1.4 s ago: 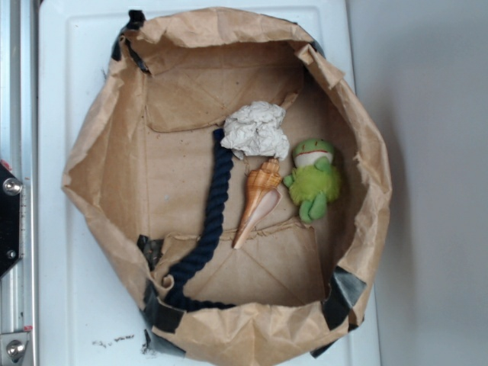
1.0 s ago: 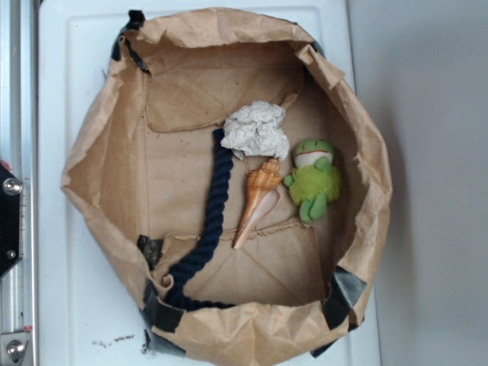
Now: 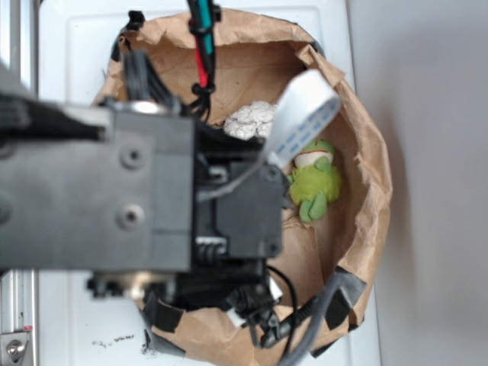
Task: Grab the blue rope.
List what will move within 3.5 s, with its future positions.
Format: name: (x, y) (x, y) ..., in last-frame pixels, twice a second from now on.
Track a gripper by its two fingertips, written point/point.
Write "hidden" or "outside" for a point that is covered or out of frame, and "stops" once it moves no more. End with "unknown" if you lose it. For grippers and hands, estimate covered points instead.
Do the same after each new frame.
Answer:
dark blue rope: hidden hidden hidden (210, 235) (210, 235) (210, 235) (202, 230) (181, 220)
black robot gripper: (217, 164)/(217, 248) (212, 176)/(212, 253) (206, 188)/(206, 257) (201, 200)/(201, 262) (204, 210)/(203, 257) (208, 220)/(207, 249) (208, 210)/(206, 228) (201, 170)/(199, 189)

